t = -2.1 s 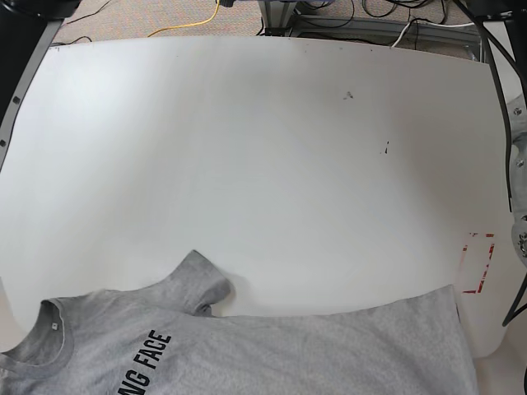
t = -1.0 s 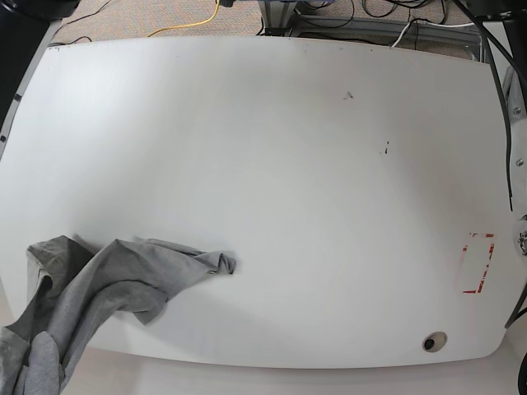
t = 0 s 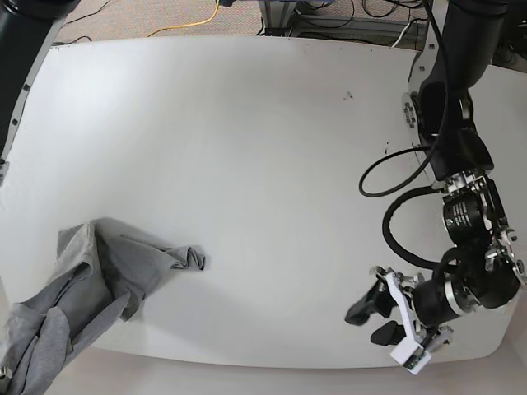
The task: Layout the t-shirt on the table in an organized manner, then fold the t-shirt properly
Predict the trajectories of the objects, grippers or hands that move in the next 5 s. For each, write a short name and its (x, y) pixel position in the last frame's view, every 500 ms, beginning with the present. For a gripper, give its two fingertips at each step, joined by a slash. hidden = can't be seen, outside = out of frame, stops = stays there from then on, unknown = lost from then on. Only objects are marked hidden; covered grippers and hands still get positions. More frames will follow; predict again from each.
grey t-shirt: (82, 296) (81, 288) (80, 280) (86, 272) (98, 266) (105, 260) (112, 251) (147, 218) (185, 183) (189, 175) (185, 181)
robot's left gripper: (371, 349)/(354, 335) (287, 293)/(264, 267) (247, 257)/(227, 235) (229, 275)/(206, 261) (220, 273)/(197, 259) (256, 291)/(234, 276) (244, 290)/(222, 272) (259, 312)/(235, 296) (269, 312)/(246, 296) (256, 277)/(235, 261) (279, 235)/(259, 218)
robot's right gripper: outside (5, 379)/(4, 380) (13, 362)/(12, 363) (19, 333)/(18, 334) (39, 307)/(39, 307) (94, 256)/(93, 256) (150, 178)/(149, 178) (243, 139)/(242, 140) (302, 95)/(301, 96) (236, 130)/(235, 131) (198, 159)/(197, 159)

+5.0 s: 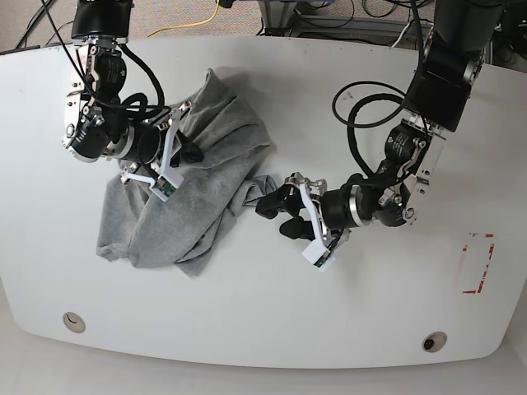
grey t-shirt: (185, 181) (184, 183) (183, 184) (181, 184) (185, 193) (197, 203) (219, 217) (233, 232) (245, 280) (249, 331) (240, 365)
robot's left gripper: (279, 235)/(259, 218) (290, 219)/(272, 199) (272, 203)/(255, 181) (257, 200)/(241, 178) (254, 196)/(253, 195) (327, 242)/(326, 241) (406, 271)/(404, 270) (456, 308)/(454, 307) (486, 357)/(484, 356) outside outside
robot's right gripper: (198, 159)/(197, 159) (167, 178)/(166, 179) (155, 186)/(155, 186) (157, 185)/(156, 186) (143, 191)/(142, 192) (105, 204)/(104, 205) (85, 229)/(84, 229) (63, 263)/(62, 264) (50, 310)/(49, 310) (35, 380)/(34, 380) outside

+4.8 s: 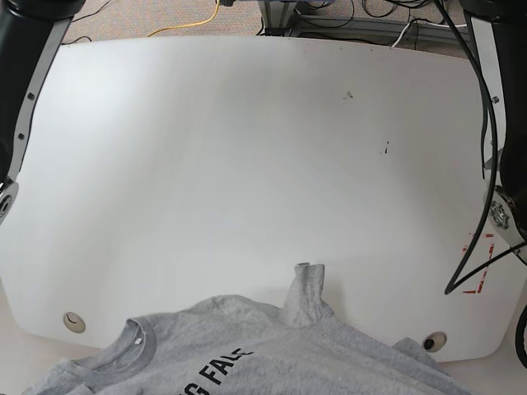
grey t-shirt: (247, 362) (230, 369) (226, 367) (226, 364) (222, 360) (223, 360) (225, 349) (244, 316) (267, 270) (265, 219) (271, 200)
robot's left gripper: outside outside outside outside outside outside outside outside (509, 336)/(507, 336) (496, 270)/(494, 269) (490, 199)/(488, 199)
robot's right gripper: outside outside outside outside outside outside outside (10, 364)/(9, 364) (53, 282)/(52, 283) (82, 212)/(82, 212) (102, 164)/(101, 164)

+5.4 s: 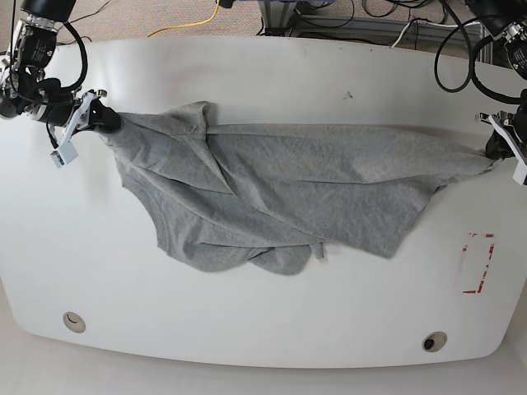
robot's left gripper: (490, 162)/(489, 162) (487, 144)/(486, 143) (510, 153)/(486, 144) (503, 215)/(478, 208) (450, 258)/(426, 255) (416, 248)/(394, 247) (401, 253)/(380, 256) (418, 254)/(397, 259) (393, 254)/(372, 255) (387, 253)/(374, 253) (381, 253)/(380, 253)
robot's right gripper: (116, 130)/(116, 131) (120, 121)/(114, 124) (128, 115)/(104, 125) (126, 118)/(101, 128) (137, 115)/(112, 124) (137, 117)/(113, 127) (137, 119)/(112, 129) (136, 122)/(112, 132) stops

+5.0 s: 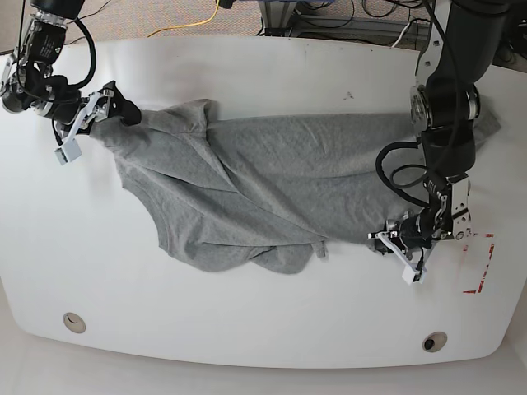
grey t-shirt: (282, 181) (288, 183) (293, 185) (295, 186) (297, 188) (298, 191) (306, 197) (316, 239) (311, 291) (272, 333) (245, 352)
robot's left gripper: (381, 253)/(380, 253) (383, 251)/(382, 251) (391, 269)/(390, 269) (394, 278)/(393, 277) (421, 263)/(421, 263) (447, 246)/(446, 245) (460, 239)/(459, 239) (468, 329)/(467, 328) outside outside outside
robot's right gripper: (136, 125)/(111, 135) (132, 133)/(113, 140) (124, 139)/(124, 139) (127, 141)/(127, 142) (124, 156)/(124, 156) (122, 168)/(121, 169) (119, 186)/(119, 186) (86, 250)/(85, 250) (51, 332)/(50, 333) outside outside

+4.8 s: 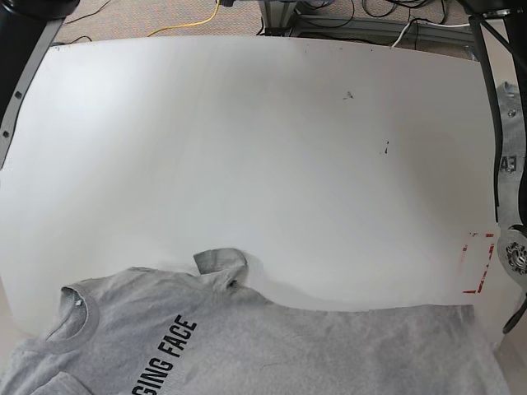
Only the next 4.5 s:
grey t-shirt: (247, 352) (243, 352) (251, 336) (269, 305) (258, 265) (250, 222) (263, 190) (272, 168) (273, 153) (275, 148)
robot's left gripper: outside outside outside outside (445, 349)/(444, 349) (444, 245)/(443, 244) (462, 164)/(462, 163) (482, 108)/(481, 108) (478, 96)/(478, 96) (480, 76)/(480, 76)
robot's right gripper: outside outside outside (28, 368)/(27, 368) (53, 282)/(52, 282) (78, 200)/(77, 200) (94, 144)/(94, 144) (106, 92)/(105, 93) (121, 72)/(121, 72) (119, 58)/(118, 58)

